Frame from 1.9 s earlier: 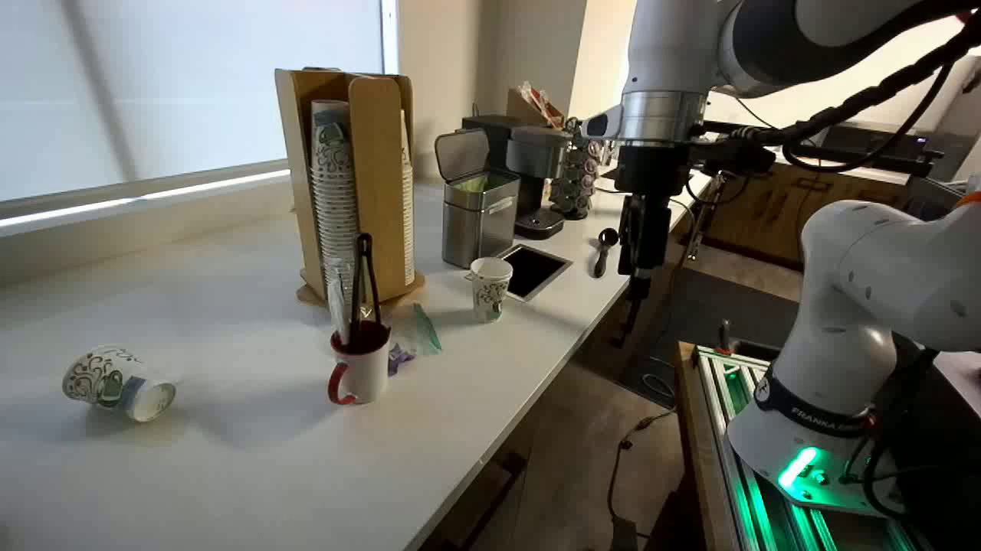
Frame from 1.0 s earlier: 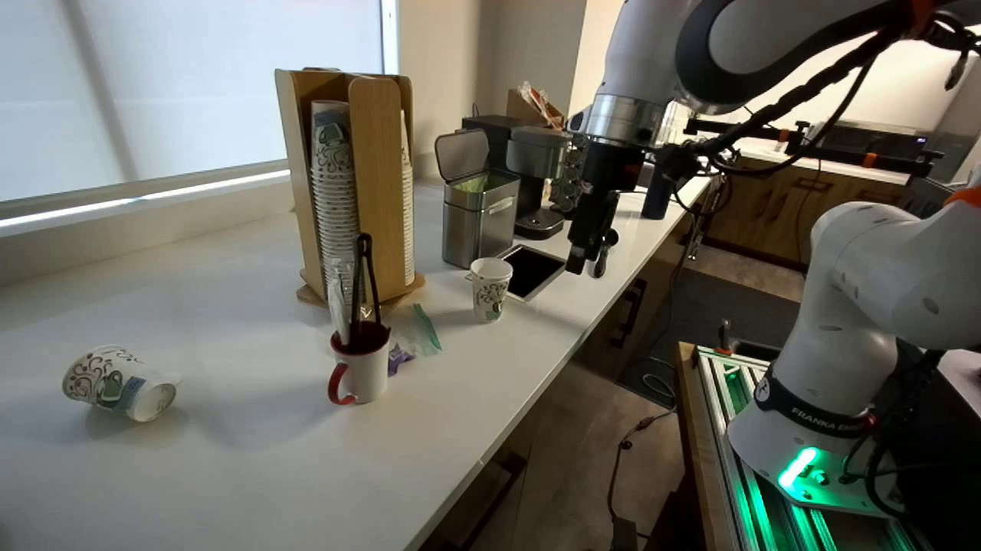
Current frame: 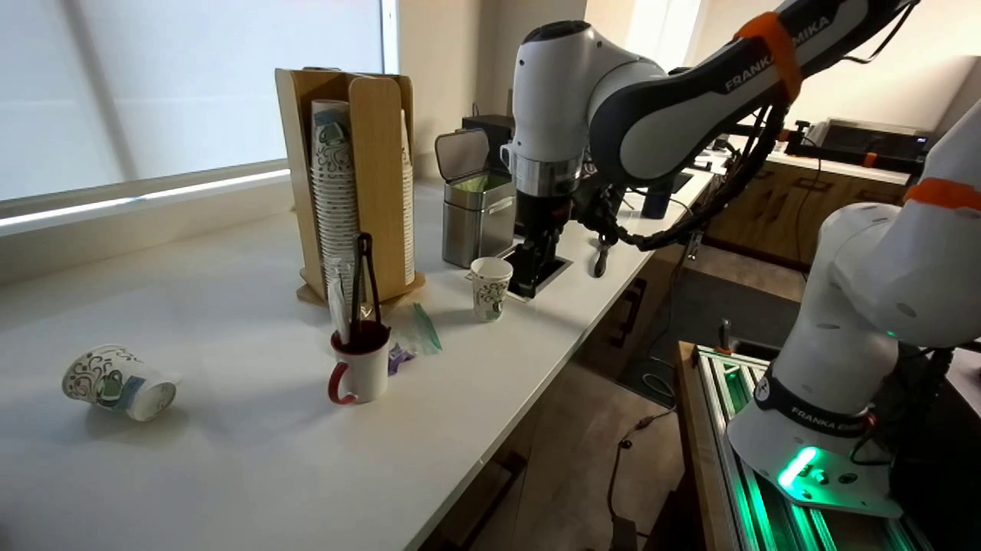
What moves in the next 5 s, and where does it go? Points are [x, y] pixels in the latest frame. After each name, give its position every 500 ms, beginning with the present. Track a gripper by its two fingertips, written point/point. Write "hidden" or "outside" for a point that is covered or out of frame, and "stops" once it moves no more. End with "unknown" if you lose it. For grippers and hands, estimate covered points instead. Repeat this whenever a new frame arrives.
gripper: [546, 262]/[529, 294] [528, 255]/[512, 288] [490, 271]/[480, 309] [483, 273]/[473, 311] [448, 305]/[445, 342] [434, 303]/[432, 340] [432, 315]/[431, 353] [434, 319]/[434, 354] [431, 333]/[431, 348] [429, 341]/[429, 342] [427, 313]/[427, 314]

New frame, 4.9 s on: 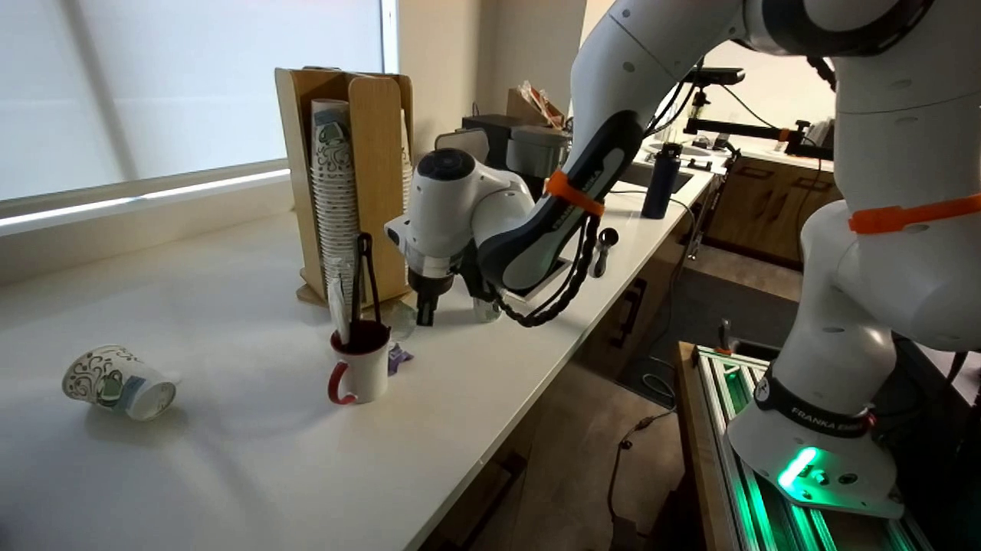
clear zip bag with green seal: [403, 320] [425, 291] [453, 268] [480, 243] [497, 233] [502, 231] [503, 229] [506, 227] [509, 225] [513, 224] [519, 222]
gripper: [424, 320]/[424, 321] [454, 264]/[454, 265] [479, 240]/[478, 240] [519, 231]/[518, 232] [533, 220]/[532, 221] [540, 216]/[539, 216] [540, 217]/[539, 218] [539, 209]/[539, 209] [536, 196]/[536, 196] [548, 197]/[548, 197] [551, 187]/[550, 187]

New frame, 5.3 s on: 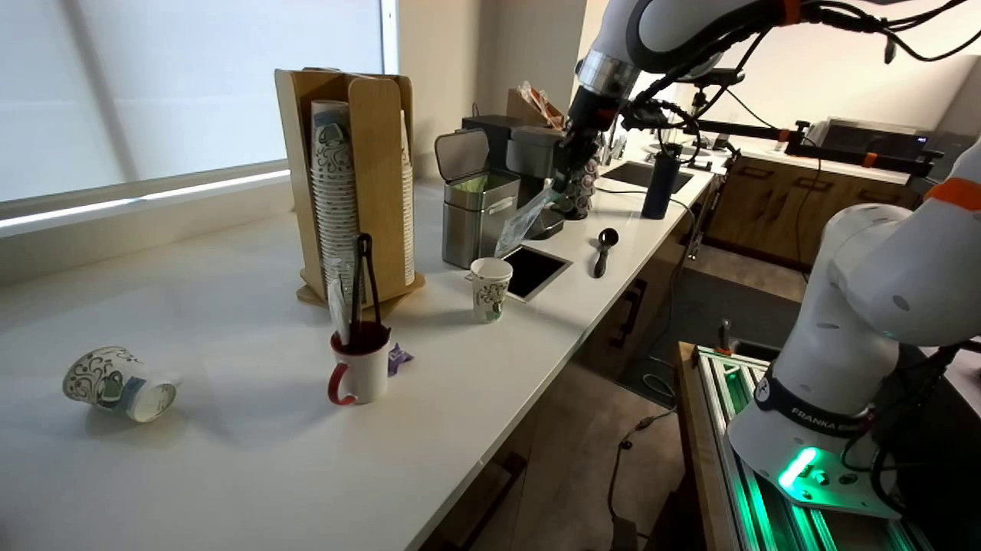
clear zip bag with green seal: [523, 220] [519, 226] [516, 232] [510, 238] [495, 241] [499, 249] [513, 246] stops
gripper: [558, 191]/[558, 191] [553, 195]/[552, 195] [550, 203]/[550, 203] [536, 207]/[536, 207] [516, 210]/[516, 210] [528, 222]/[527, 222] [541, 216]/[540, 217] [541, 217]/[540, 217] [540, 215]/[539, 216] [541, 224]/[541, 224] [534, 222]/[534, 223]

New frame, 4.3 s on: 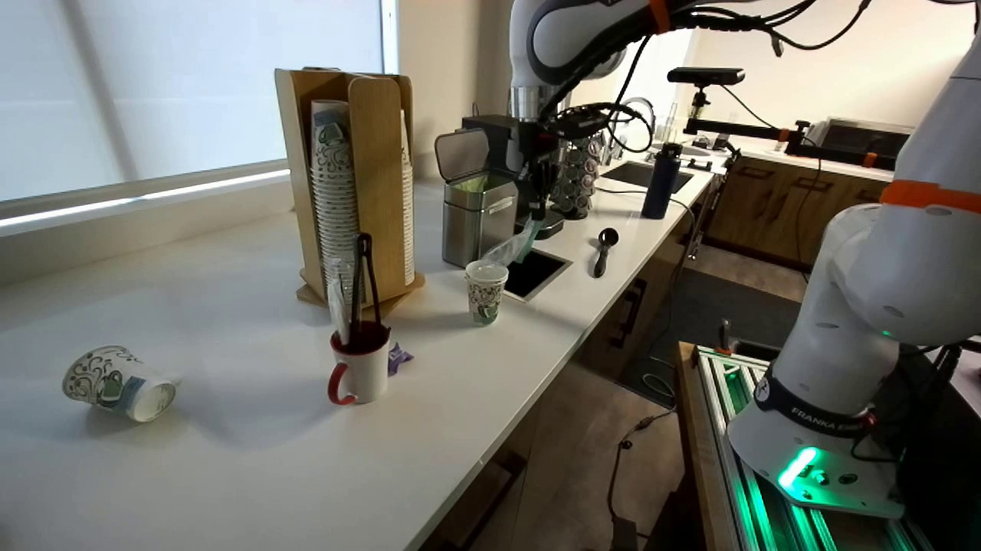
clear zip bag with green seal: [512, 249] [518, 249] [523, 248] [530, 245] [537, 241] [524, 234] [513, 237] [500, 245] [494, 253] stops
gripper: [540, 219]/[539, 220] [539, 225]/[538, 226] [539, 221]/[538, 221] [565, 202]/[564, 202] [562, 197]/[561, 197] [545, 194]/[545, 194] [534, 195]/[534, 195] [519, 210]/[519, 210] [511, 219]/[510, 220] [500, 220]/[500, 220] [501, 222]/[500, 222]

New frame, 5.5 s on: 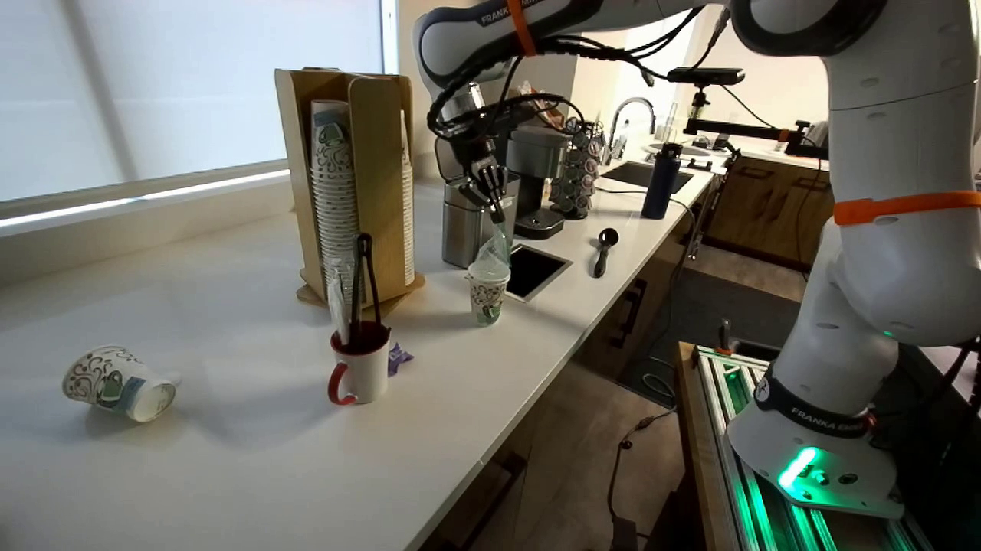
clear zip bag with green seal: [492, 256] [485, 260] [487, 266] [492, 265] [491, 262] [490, 259] [492, 257] [488, 259] [481, 271] [492, 278] [498, 276]
gripper: [501, 221]/[501, 222] [484, 238]/[483, 239] [488, 249]/[488, 250] [501, 249]/[501, 249] [503, 242]/[503, 243] [499, 242]/[499, 242] [502, 237]/[503, 238] [498, 244]/[498, 245] [494, 262]/[494, 262] [508, 270]/[509, 272] [508, 262]/[519, 281]

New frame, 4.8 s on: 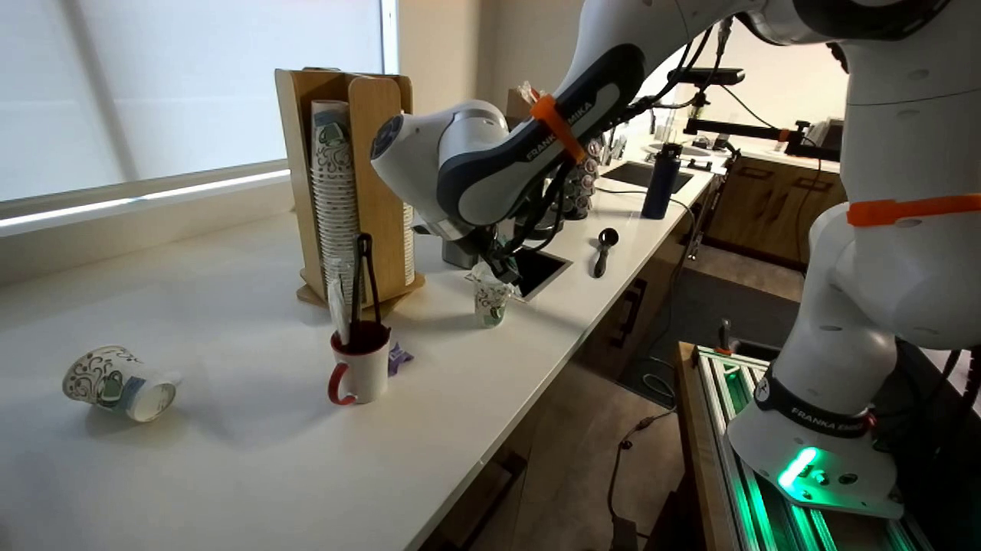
gripper: [511, 268]/[518, 280] [498, 241]/[512, 270] [504, 218]/[506, 250] [511, 222]/[505, 249] [502, 227]/[495, 244] [499, 237]/[498, 239] [500, 245]/[500, 245] [496, 269]/[496, 269] [480, 287]/[480, 288] [482, 296]/[482, 296] [506, 283]/[506, 283]

